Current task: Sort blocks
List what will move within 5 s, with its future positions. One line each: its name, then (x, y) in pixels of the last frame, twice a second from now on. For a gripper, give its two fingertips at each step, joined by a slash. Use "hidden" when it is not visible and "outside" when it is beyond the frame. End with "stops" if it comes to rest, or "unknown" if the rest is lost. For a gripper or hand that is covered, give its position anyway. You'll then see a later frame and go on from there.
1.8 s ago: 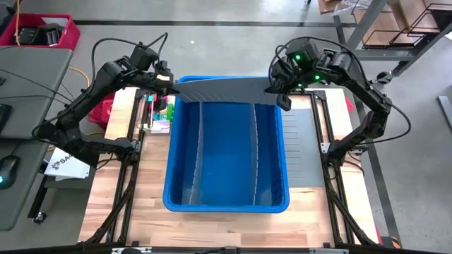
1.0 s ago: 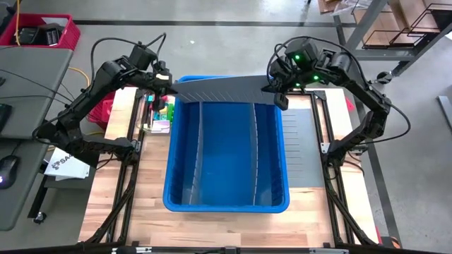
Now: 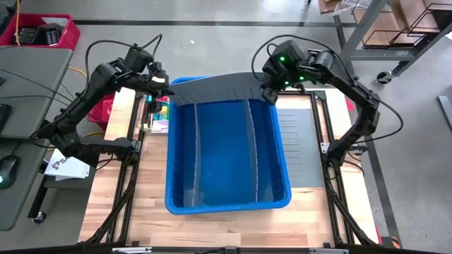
grey slotted cross divider: (219, 87) (216, 87) (214, 87) (213, 92) (213, 93) (213, 94) (212, 98) (212, 102) (212, 95) stops
blue plastic bin: (225, 145) (223, 145) (221, 146) (216, 149) stops
long grey slotted divider: (197, 150) (196, 150) (194, 151) (187, 152) stops
long grey slotted divider: (253, 146) (251, 145) (249, 145) (244, 150) stops
robot's left gripper: (171, 93)/(171, 93) (170, 94)/(170, 94) (169, 96)/(169, 96) (168, 96)/(168, 96) (168, 96)/(168, 96) (168, 96)/(168, 96) (167, 96)/(167, 96) (169, 94)/(169, 94) (169, 95)/(169, 95) (166, 101)/(166, 101) (168, 99)/(168, 99)
robot's right gripper: (265, 85)/(265, 85) (262, 83)/(262, 83) (255, 82)/(255, 82) (255, 94)/(255, 94) (254, 93)/(254, 93) (254, 97)/(254, 97) (256, 98)/(256, 98) (259, 106)/(259, 106) (261, 108)/(261, 108) (274, 91)/(274, 91) (275, 89)/(275, 89)

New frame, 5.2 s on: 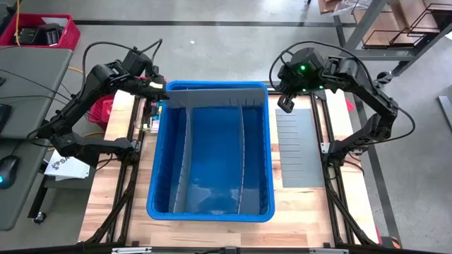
robot's right gripper: (275, 89)/(275, 89) (275, 89)/(275, 89) (275, 89)/(275, 89) (267, 89)/(269, 82) (272, 101)/(273, 91) (260, 103)/(261, 95) (265, 99)/(265, 99) (271, 97)/(271, 97) (271, 97)/(271, 97) (266, 94)/(266, 94) (265, 80)/(265, 80)

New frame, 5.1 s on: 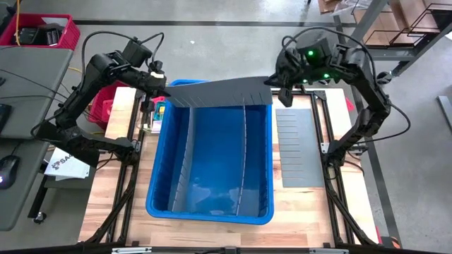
grey slotted cross divider: (219, 93) (216, 95) (215, 96) stops
robot's left gripper: (169, 96)/(169, 96) (167, 98)/(167, 98) (166, 98)/(166, 98) (163, 96)/(163, 96) stops
robot's right gripper: (264, 82)/(264, 82) (256, 87)/(256, 87) (254, 88)/(254, 88) (256, 89)/(256, 89) (265, 87)/(265, 87) (268, 86)/(268, 85) (271, 77)/(271, 77) (271, 76)/(272, 72) (264, 102)/(266, 93) (255, 99)/(256, 90) (250, 99)/(250, 98)

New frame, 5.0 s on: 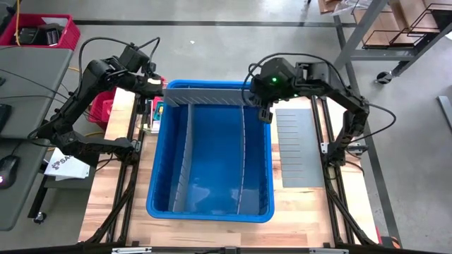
robot's left gripper: (162, 94)/(162, 94) (165, 97)/(165, 97) (165, 97)/(165, 97) (166, 98)/(166, 98) (171, 97)/(171, 97) (169, 94)/(169, 94) (170, 96)/(170, 96) (171, 97)/(171, 97) (174, 99)/(174, 99) (172, 95)/(172, 95) (175, 95)/(175, 95)
robot's right gripper: (250, 99)/(250, 98) (257, 97)/(257, 97) (260, 94)/(260, 94) (260, 97)/(260, 97) (259, 98)/(259, 98) (256, 95)/(256, 95) (257, 93)/(257, 93) (258, 93)/(258, 93) (260, 91)/(260, 91) stops

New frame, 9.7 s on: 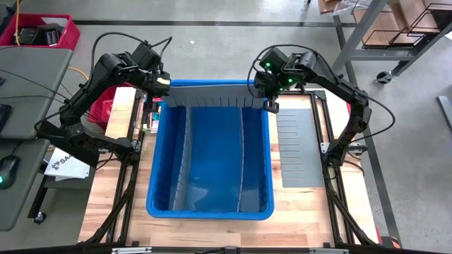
grey slotted cross divider: (213, 96) (213, 97) (214, 98) (214, 96) (216, 97) (216, 103) stops
robot's left gripper: (166, 94)/(166, 94) (166, 93)/(166, 93) (169, 96)/(169, 96) (167, 93)/(167, 94) (167, 91)/(167, 95) (158, 70)/(161, 79) (175, 96)/(175, 103) (172, 128)/(172, 129) (165, 113)/(165, 113) (153, 127)/(153, 127) (149, 136)/(149, 136)
robot's right gripper: (261, 96)/(261, 96) (261, 98)/(261, 98) (268, 97)/(268, 97) (270, 96)/(270, 96) (271, 94)/(271, 93) (275, 77)/(275, 74) (264, 92)/(264, 91) (256, 134)/(256, 134) (250, 121)/(250, 121) (251, 123)/(251, 123) (246, 120)/(246, 120)

